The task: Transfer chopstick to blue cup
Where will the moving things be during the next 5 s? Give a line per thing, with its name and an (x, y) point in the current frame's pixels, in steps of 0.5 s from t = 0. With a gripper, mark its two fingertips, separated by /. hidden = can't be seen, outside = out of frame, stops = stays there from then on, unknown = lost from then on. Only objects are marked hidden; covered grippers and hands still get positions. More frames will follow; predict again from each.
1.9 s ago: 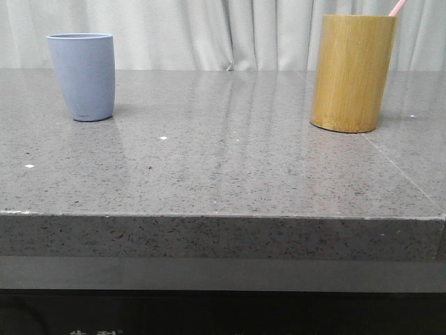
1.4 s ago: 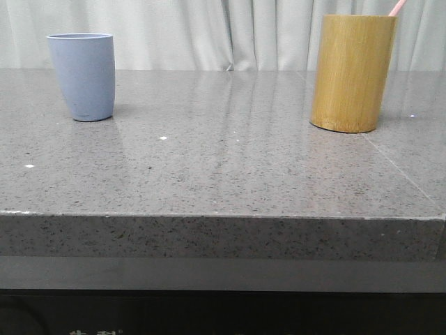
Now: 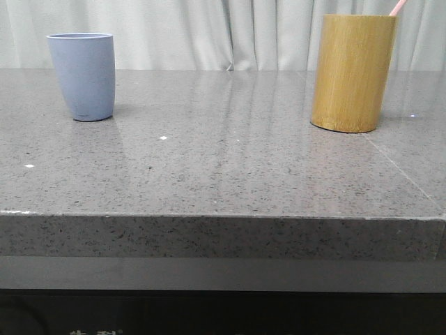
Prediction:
blue cup: (84, 75) (84, 75) (84, 75) (84, 75) (84, 75) (87, 74) (131, 72) (199, 70) (213, 74) (215, 79) (215, 79)
black gripper: outside outside outside outside (31, 37)/(75, 43) (49, 47)/(72, 51) (99, 44)/(114, 47) (168, 41)/(184, 44) (181, 45)/(205, 48) (183, 49)/(216, 52) outside

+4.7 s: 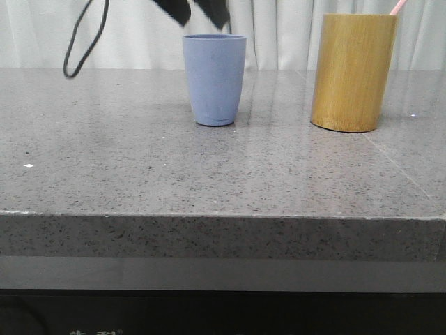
pink chopstick: (394, 13) (394, 13) (394, 13) (394, 13) (393, 11) (376, 6) (301, 9) (226, 12) (219, 19) (223, 24) (223, 25)

